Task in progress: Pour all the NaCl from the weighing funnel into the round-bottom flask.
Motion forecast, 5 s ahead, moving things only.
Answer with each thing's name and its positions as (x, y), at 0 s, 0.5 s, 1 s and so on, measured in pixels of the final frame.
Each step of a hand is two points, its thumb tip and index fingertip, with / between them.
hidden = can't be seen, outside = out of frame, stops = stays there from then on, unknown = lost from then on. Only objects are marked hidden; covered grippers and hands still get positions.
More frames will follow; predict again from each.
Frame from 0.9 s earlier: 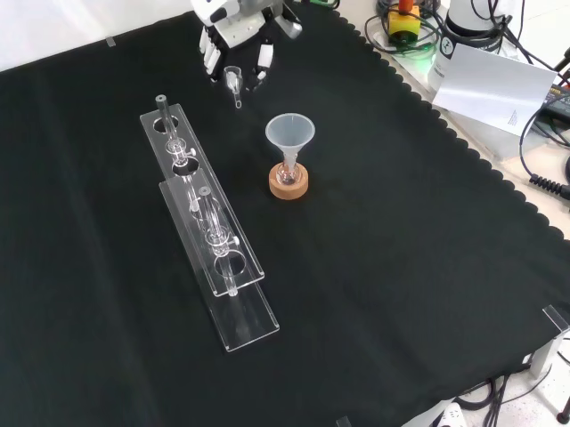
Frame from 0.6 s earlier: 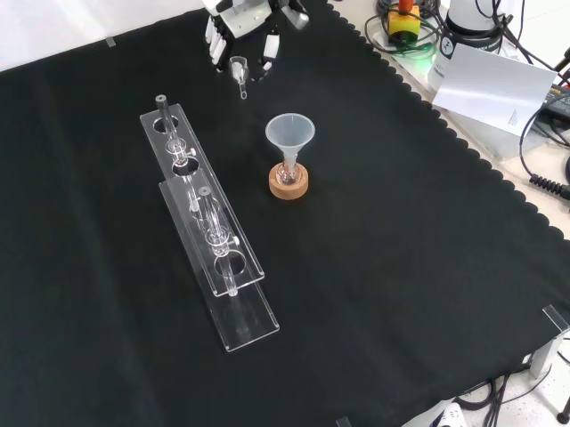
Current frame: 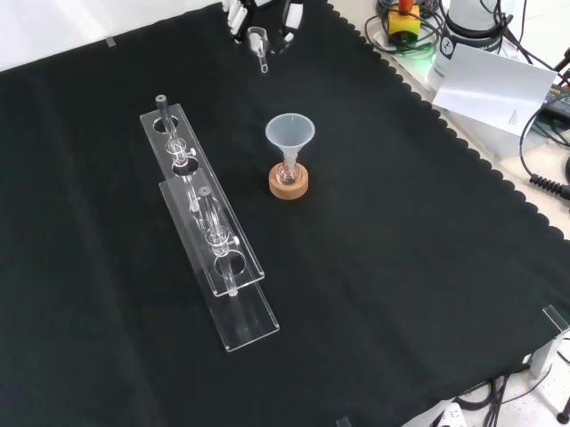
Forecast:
glass weighing funnel: (258, 46) (273, 53) (276, 65) (279, 75) (279, 79) (279, 83) (279, 88) (279, 93) stops
five-fingered robot hand: (280, 50)/(240, 43) (294, 56)/(254, 51) (296, 67)/(258, 64) (298, 77)/(261, 76) (299, 79)/(261, 81) (299, 82)/(261, 87) (299, 86)/(262, 91) (299, 88)/(261, 97) stops

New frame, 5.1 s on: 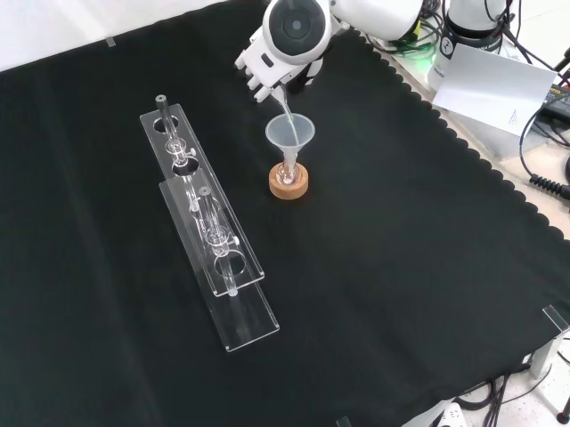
five-fingered robot hand: (299, 90)/(261, 99) (299, 90)/(262, 100) (299, 90)/(262, 103) (301, 91)/(265, 105) (303, 93)/(268, 108) (305, 93)/(271, 109) (307, 93)/(273, 111) (307, 91)/(273, 109) (306, 88)/(272, 106) (305, 87)/(269, 103) (303, 85)/(267, 101)

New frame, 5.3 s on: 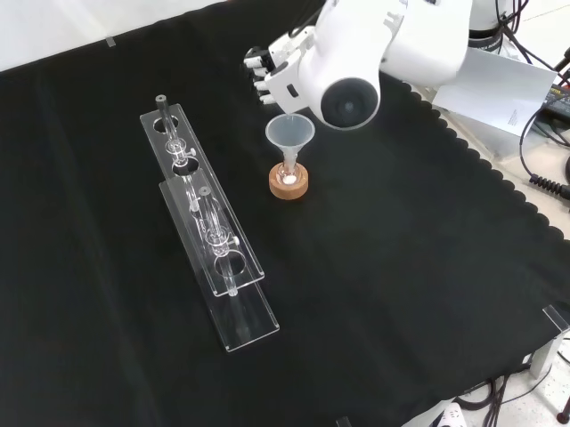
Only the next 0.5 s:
glass weighing funnel: (284, 94) (273, 84)
five-fingered robot hand: (302, 85)/(265, 100) (295, 77)/(254, 83)

